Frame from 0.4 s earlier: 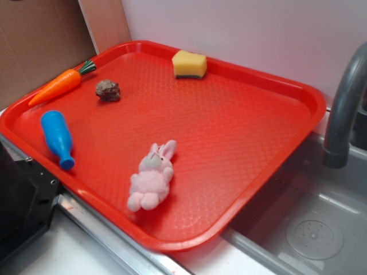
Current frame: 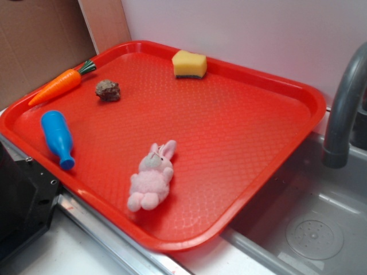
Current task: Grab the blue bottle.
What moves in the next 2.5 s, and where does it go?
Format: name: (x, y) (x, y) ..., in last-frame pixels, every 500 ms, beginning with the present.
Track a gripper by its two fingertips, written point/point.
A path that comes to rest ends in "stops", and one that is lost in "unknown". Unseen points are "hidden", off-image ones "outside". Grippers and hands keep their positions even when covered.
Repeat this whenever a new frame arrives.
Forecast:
blue bottle: (57, 137) (59, 137) (60, 136) (68, 134) (58, 119) (57, 47)
robot's right gripper: outside (8, 76)/(47, 80) (21, 126)/(65, 119) (59, 129)/(99, 127) (75, 113)/(102, 121) (88, 22)/(109, 34)

